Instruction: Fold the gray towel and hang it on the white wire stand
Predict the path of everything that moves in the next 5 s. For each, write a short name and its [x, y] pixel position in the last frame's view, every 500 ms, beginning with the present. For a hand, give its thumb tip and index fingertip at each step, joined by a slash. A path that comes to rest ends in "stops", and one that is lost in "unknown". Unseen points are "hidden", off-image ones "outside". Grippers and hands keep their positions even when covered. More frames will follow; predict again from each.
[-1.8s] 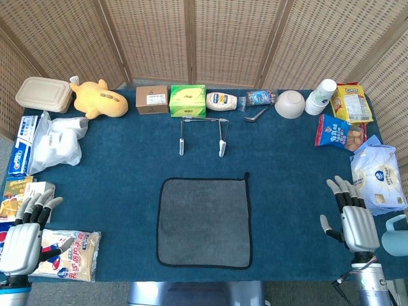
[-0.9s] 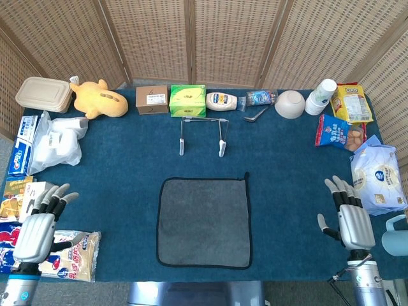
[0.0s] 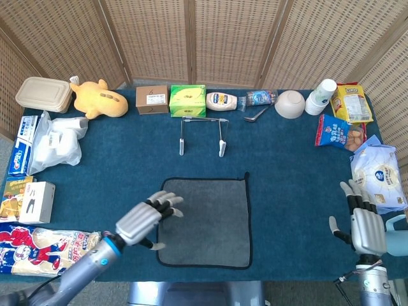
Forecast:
gray and blue towel: [204, 222] [204, 222] [204, 222] [204, 222] [204, 222] [204, 222] [205, 221] [205, 220] [205, 218] [205, 215] [205, 208]
left robot hand: [164, 245]/[182, 215] [191, 263]/[210, 237] [197, 267]/[219, 237] [202, 268]/[225, 237] [204, 267]/[229, 237] [206, 265]/[229, 235] [206, 258]/[224, 230] [205, 252]/[213, 235] [206, 245]/[207, 236] [206, 233]/[207, 228] [204, 214]/[205, 208]
right robot hand: [331, 217]/[341, 183] [342, 218]/[353, 185] [348, 220]/[360, 186] [352, 221]/[365, 187] [353, 221]/[367, 188] [355, 222]/[369, 189] [356, 222]/[370, 189] [356, 223]/[370, 190] [357, 224]/[372, 191] stops

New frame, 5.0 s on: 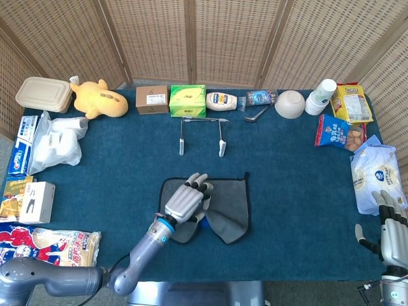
left robot hand: [204, 214]/[205, 208] [205, 207]/[208, 199] [206, 201]/[212, 187] [202, 200]/[216, 164] [192, 211]/[207, 177] [174, 226]/[190, 196] [171, 228]/[188, 202] [178, 225]/[194, 201] [183, 220]/[193, 205] [178, 217]/[180, 212] [175, 206]/[175, 203]
right robot hand: [357, 224]/[373, 192] [358, 225]/[374, 193] [359, 226]/[375, 194] [358, 226]/[375, 194] [352, 224]/[366, 191] [344, 221]/[356, 189] [344, 221]/[357, 189] [349, 223]/[363, 190] [354, 224]/[369, 193] stops

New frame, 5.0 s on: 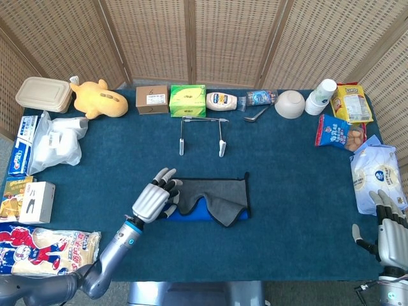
left robot hand: [175, 206]/[175, 203] [173, 197]/[172, 193] [170, 192]/[174, 174] [168, 194]/[173, 169] [170, 197]/[175, 168] [174, 199]/[178, 183] [172, 196]/[172, 189] [172, 192]/[171, 187] [173, 189]/[174, 177] [174, 190]/[178, 167] [165, 196]/[170, 168]
right robot hand: [354, 224]/[370, 192] [356, 224]/[372, 192] [356, 224]/[372, 192] [357, 225]/[373, 193] [357, 226]/[374, 193] [358, 226]/[375, 194] [359, 227]/[376, 195] [360, 228]/[376, 195] [360, 228]/[377, 195] [359, 227]/[375, 194] [346, 220]/[359, 186]

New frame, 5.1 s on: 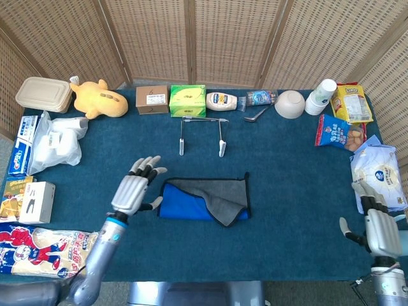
left robot hand: [161, 198]/[166, 170] [119, 208]/[120, 181] [97, 215]/[96, 188] [97, 216]/[96, 189] [99, 217]/[97, 189] [98, 218]/[96, 190] [95, 219]/[94, 191] [92, 218]/[90, 191] [92, 218]/[90, 191] [90, 217]/[87, 190] [89, 217]/[86, 190]
right robot hand: [342, 218]/[353, 184] [295, 214]/[293, 180] [257, 225]/[245, 194] [243, 226]/[227, 198] [238, 225]/[219, 198] [239, 222]/[218, 197] [232, 223]/[208, 198] [228, 221]/[210, 203] [229, 221]/[221, 212] [226, 219]/[222, 214] [224, 214]/[220, 210]

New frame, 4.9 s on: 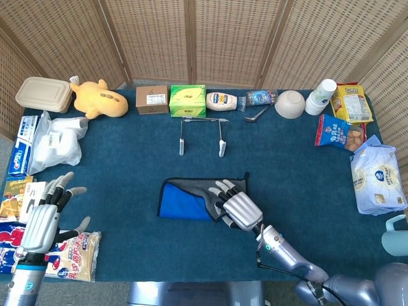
left robot hand: [89, 217]/[86, 190] [91, 216]/[88, 189] [91, 217]/[88, 189] [89, 218]/[85, 190] [87, 219]/[84, 190] [87, 219]/[84, 191] [88, 219]/[85, 191] [101, 220]/[103, 193] [131, 220]/[140, 192] [163, 219]/[177, 187] [187, 220]/[204, 187]
right robot hand: [223, 217]/[219, 213] [228, 201]/[225, 198] [230, 191]/[227, 188] [235, 186]/[230, 181] [238, 184]/[232, 169] [237, 185]/[229, 161] [236, 185]/[227, 161] [254, 184]/[248, 157] [282, 189]/[279, 159] [299, 194]/[298, 163] [307, 195]/[307, 164]

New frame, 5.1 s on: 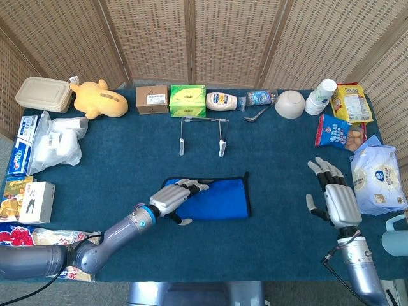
left robot hand: [191, 221]/[208, 187] [196, 217]/[212, 185] [196, 211]/[210, 179] [182, 203]/[197, 171] [155, 201]/[173, 173] [155, 201]/[171, 177] [156, 201]/[172, 178] [160, 200]/[177, 177] [159, 198]/[175, 176] [159, 198]/[177, 176] [162, 198]/[181, 176]
right robot hand: [308, 194]/[309, 163] [309, 194]/[310, 163] [313, 194]/[315, 161] [311, 194]/[313, 161] [307, 194]/[310, 162] [311, 194]/[314, 163] [314, 195]/[317, 164] [315, 195]/[319, 164] [315, 195]/[320, 163] [317, 195]/[322, 163] [320, 195]/[325, 163]

